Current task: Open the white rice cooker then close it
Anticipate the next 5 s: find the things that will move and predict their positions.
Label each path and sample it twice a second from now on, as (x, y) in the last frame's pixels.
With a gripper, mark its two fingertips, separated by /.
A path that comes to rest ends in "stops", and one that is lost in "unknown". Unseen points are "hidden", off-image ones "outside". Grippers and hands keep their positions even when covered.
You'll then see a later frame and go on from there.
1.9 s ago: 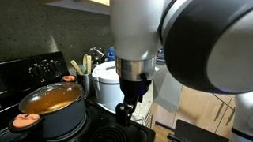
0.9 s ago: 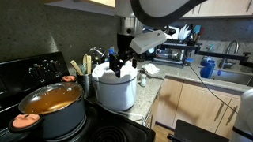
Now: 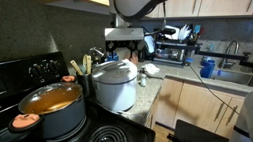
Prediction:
gripper: (130, 57)/(114, 58) (131, 53)/(115, 53) (129, 56)/(114, 54) (129, 63)/(115, 58) (133, 60)/(122, 54) (129, 60)/(120, 54) (123, 60)/(115, 54) (124, 61)/(117, 55) (125, 67)/(118, 60) (123, 67)/(119, 63) (121, 66)/(119, 64)

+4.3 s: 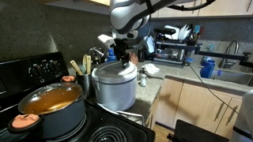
white rice cooker lid: (114, 72) (114, 70) (114, 68) (113, 64) (112, 61) (111, 59) (110, 58) (108, 57) (109, 58) (112, 61) (114, 64)
gripper: (124, 67)/(119, 62) (122, 66)/(119, 64) (119, 62)/(119, 62) (115, 57)/(115, 57) (111, 54)/(111, 54) (108, 52)/(108, 52) (107, 52)/(107, 52) (105, 53)/(105, 53) (107, 52)/(107, 52) (112, 55)/(112, 55) (116, 58)/(116, 58)

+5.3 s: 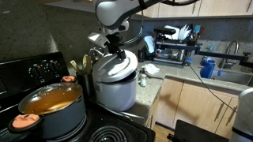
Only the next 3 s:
white rice cooker lid: (115, 67) (117, 70) (118, 72) stops
gripper: (118, 61)/(118, 61) (124, 64)/(124, 64) (127, 66)/(122, 63) (129, 63)/(120, 57) (130, 59)/(121, 52) (130, 56)/(121, 49) (130, 56)/(121, 50)

